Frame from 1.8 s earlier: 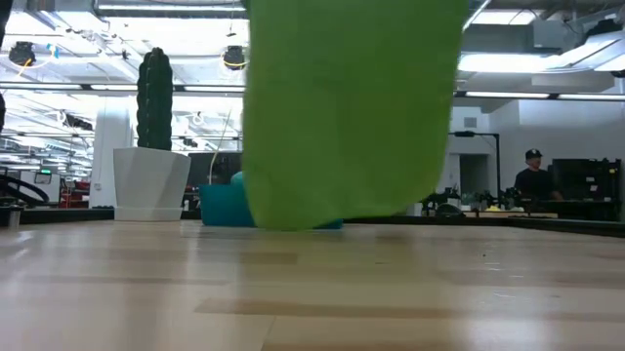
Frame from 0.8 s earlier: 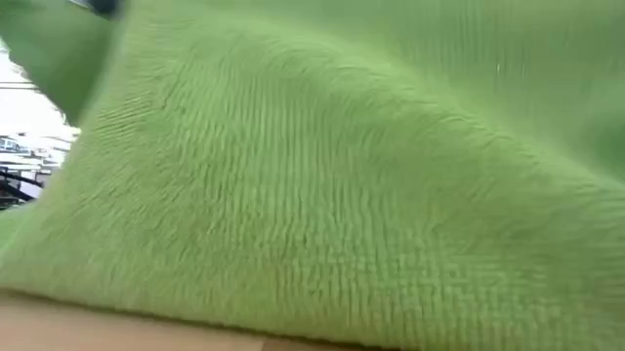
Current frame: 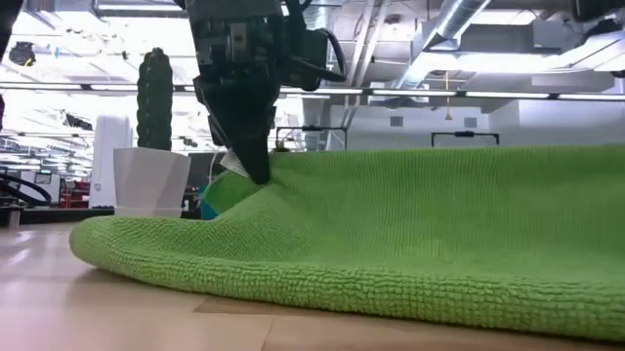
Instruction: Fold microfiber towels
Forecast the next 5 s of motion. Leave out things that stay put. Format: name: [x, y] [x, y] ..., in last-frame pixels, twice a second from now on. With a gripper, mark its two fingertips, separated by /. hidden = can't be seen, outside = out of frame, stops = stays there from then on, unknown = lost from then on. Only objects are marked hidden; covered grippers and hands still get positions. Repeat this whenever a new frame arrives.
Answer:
green microfiber towel: [391, 244] [391, 258] [391, 267] stops
robot's left gripper: [254, 183]/[254, 183] [263, 188]/[264, 187] [242, 186]/[247, 184] [313, 99]/[314, 90] [238, 281]/[238, 282] [239, 250]/[239, 250] [328, 102]/[328, 102] [475, 146]/[475, 146] [483, 251]/[483, 251] [459, 274]/[460, 274] [459, 275]/[459, 275]

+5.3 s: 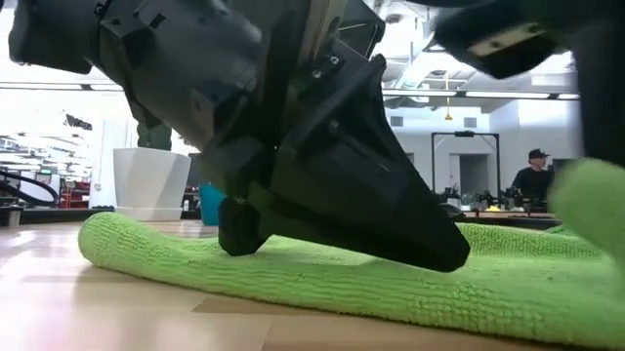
green microfiber towel: [391, 268] [339, 234] [296, 207] [285, 209] [276, 219] [265, 231] [244, 228] [237, 227] [229, 226] [223, 229] [216, 232]
robot's left gripper: [462, 268]/[462, 268] [256, 165]/[256, 165] [149, 206]/[149, 206] [192, 257]/[192, 257] [194, 253]/[194, 253] [163, 180]/[163, 180] [155, 218]/[155, 218] [191, 245]/[191, 245] [160, 202]/[160, 202] [112, 119]/[112, 119] [125, 115]/[125, 115]
robot's right gripper: [621, 176]/[604, 176] [397, 118]/[391, 119] [304, 82]/[302, 85] [264, 45]/[261, 48] [201, 138]/[201, 139] [160, 108]/[161, 111] [154, 109]/[155, 111] [156, 102]/[158, 105] [141, 93]/[143, 95] [166, 126]/[167, 127] [209, 206]/[214, 207]

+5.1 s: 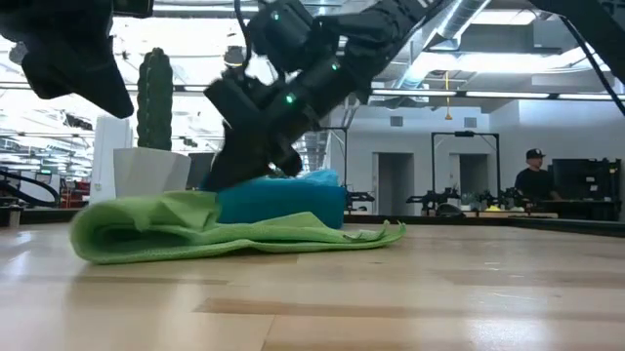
green microfiber towel: [215, 233] [215, 233] [215, 233] [215, 233] [224, 231] [248, 226] [244, 233] [244, 233] [244, 233] [246, 233] [281, 237]
robot's left gripper: [129, 115]/[129, 115] [133, 111]/[133, 111] [148, 72]/[148, 72] [144, 77]/[144, 77] [143, 80]/[143, 80] [143, 80]/[143, 80] [145, 79]/[145, 79] [173, 113]/[173, 113] [186, 169]/[186, 169] [192, 159]/[192, 159] [192, 122]/[192, 122]
robot's right gripper: [205, 187]/[210, 189] [218, 177]/[220, 178] [216, 190]/[223, 189] [213, 201]/[218, 199] [223, 204]/[223, 203] [215, 165]/[215, 165] [209, 174]/[211, 174] [233, 151]/[238, 155] [269, 176]/[273, 183] [197, 159]/[207, 167] [311, 239]/[313, 237]

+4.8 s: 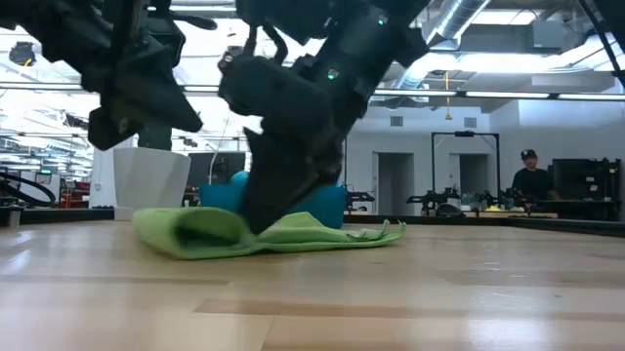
green microfiber towel: [250, 234] [340, 246] [405, 259] [405, 259] [405, 259] [405, 259] [405, 259] [408, 250] [414, 246] [384, 246] [376, 246]
robot's left gripper: [200, 129]/[200, 129] [191, 85]/[191, 85] [255, 101]/[255, 100] [259, 162]/[267, 147] [242, 206]/[251, 195] [235, 216]/[243, 209] [241, 227]/[243, 224] [281, 171]/[281, 170] [279, 235]/[279, 235] [277, 212]/[277, 212] [280, 223]/[280, 223]
robot's right gripper: [240, 231]/[249, 232] [494, 258]/[471, 254] [545, 64]/[522, 91] outside outside outside outside outside outside outside [514, 90]/[509, 108]

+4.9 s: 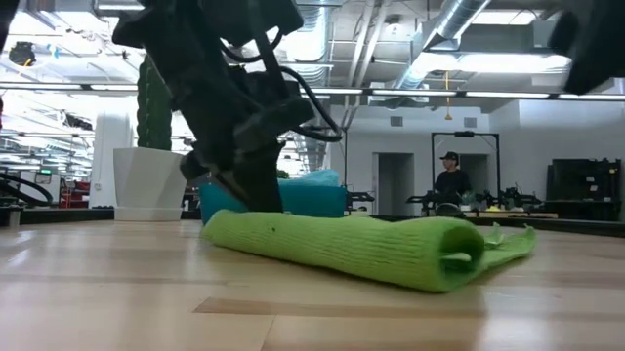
green microfiber towel: [376, 246] [376, 246] [380, 244] [386, 242] [376, 240] [376, 238] [365, 235] [359, 233] stops
robot's left gripper: [279, 223]/[279, 223] [292, 217]/[292, 217] [297, 215]/[297, 215] [307, 239]/[307, 239] [305, 238]/[305, 238] [305, 239]/[305, 239] [296, 227]/[296, 227] [280, 206]/[280, 206] [275, 204]/[275, 204] [254, 213]/[267, 217] [269, 141]/[276, 130]
robot's right gripper: [585, 62]/[564, 91] [423, 211]/[428, 208] [430, 263]/[433, 256] [432, 262]/[435, 256] [348, 50]/[351, 79] [352, 230]/[357, 231] [372, 245]/[378, 243] [377, 247]/[382, 245] stops

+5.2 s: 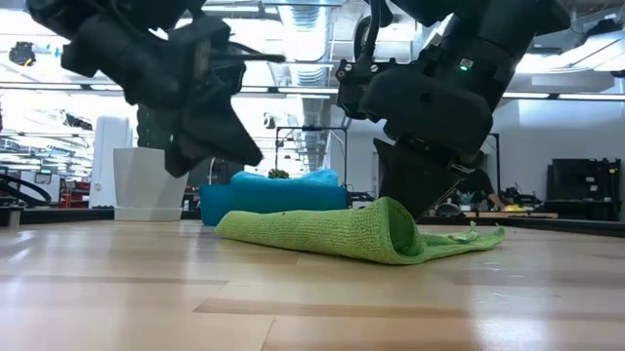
green microfiber towel: [359, 234] [364, 231] [362, 230] [360, 234] [357, 243] [373, 252] [376, 250] [377, 250] [383, 251] [387, 251] [392, 251]
robot's left gripper: [262, 162]/[263, 161] [251, 238]/[251, 238] [255, 239]/[255, 239] [255, 239]/[255, 239] [285, 162]/[285, 162] [283, 238]/[283, 238] [287, 237]/[287, 237] [289, 218]/[289, 218] [260, 204]/[260, 204] [238, 251]/[238, 251] [274, 141]/[274, 141]
robot's right gripper: [379, 249]/[383, 246] [386, 245]/[390, 243] [333, 100]/[340, 110] [351, 251]/[356, 255] [392, 282]/[395, 284] [450, 302]/[448, 304] [438, 142]/[440, 150] [460, 261]/[464, 264] [467, 263]/[471, 266] [481, 215]/[484, 221] [559, 169]/[567, 175]

